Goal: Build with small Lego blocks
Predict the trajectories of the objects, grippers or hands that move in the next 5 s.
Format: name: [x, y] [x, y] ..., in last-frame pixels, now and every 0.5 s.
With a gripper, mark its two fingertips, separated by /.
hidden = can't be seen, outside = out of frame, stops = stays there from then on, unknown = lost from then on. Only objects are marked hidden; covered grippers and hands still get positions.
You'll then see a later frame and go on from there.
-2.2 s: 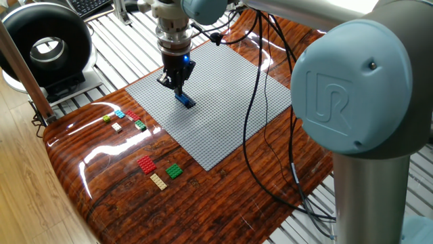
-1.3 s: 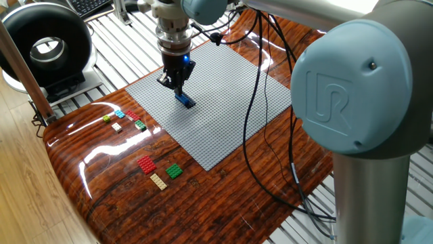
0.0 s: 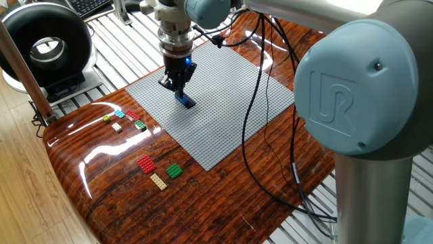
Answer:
gripper: [178, 94]/[178, 94] [180, 93]/[180, 93] [182, 91]/[182, 91] [182, 91]/[182, 91] [184, 87]/[184, 87] [182, 91]/[182, 90] [179, 94]/[179, 94] [178, 96]/[179, 96] [179, 96]/[179, 96] [181, 95]/[181, 95] [180, 92]/[181, 92]

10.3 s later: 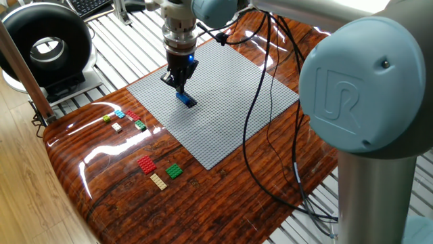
gripper: [178, 92]/[179, 92] [183, 88]/[183, 87] [185, 84]/[185, 84] [185, 83]/[185, 83] [175, 86]/[176, 86] [175, 87]/[175, 87] [168, 95]/[168, 95] [165, 100]/[165, 100] [156, 108]/[159, 106] [146, 113]/[159, 104] [141, 115]/[157, 104]

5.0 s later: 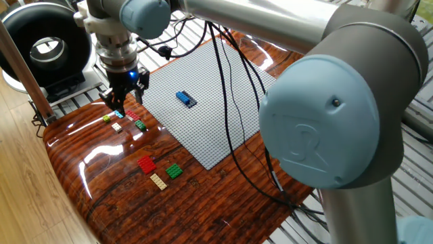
narrow red Lego brick: [133, 116] [133, 116] [133, 116] [133, 116] [133, 116] [133, 116] [133, 116] [133, 116] [147, 107] [158, 104] [161, 104]
gripper: [125, 113]/[140, 102] [120, 113]/[136, 103] [124, 117]/[139, 106] [127, 116]/[141, 107] [128, 118]/[141, 109] [134, 115]/[134, 114] [136, 111]/[136, 111] [141, 105]/[141, 105] [145, 104]/[146, 104] [157, 104]/[157, 103] [161, 103]/[161, 103]

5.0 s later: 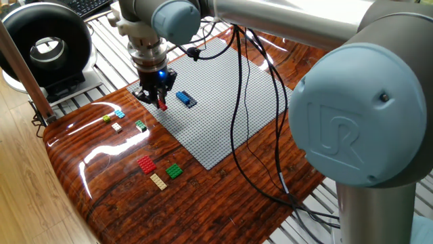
narrow red Lego brick: [161, 104] [161, 104] [163, 103] [173, 97] [175, 97] [183, 95] [185, 95] stops
gripper: [160, 104]/[160, 104] [163, 104]/[163, 104] [169, 102]/[170, 101] [171, 97]/[171, 97] [174, 96]/[175, 96] [181, 95]/[181, 94] stops

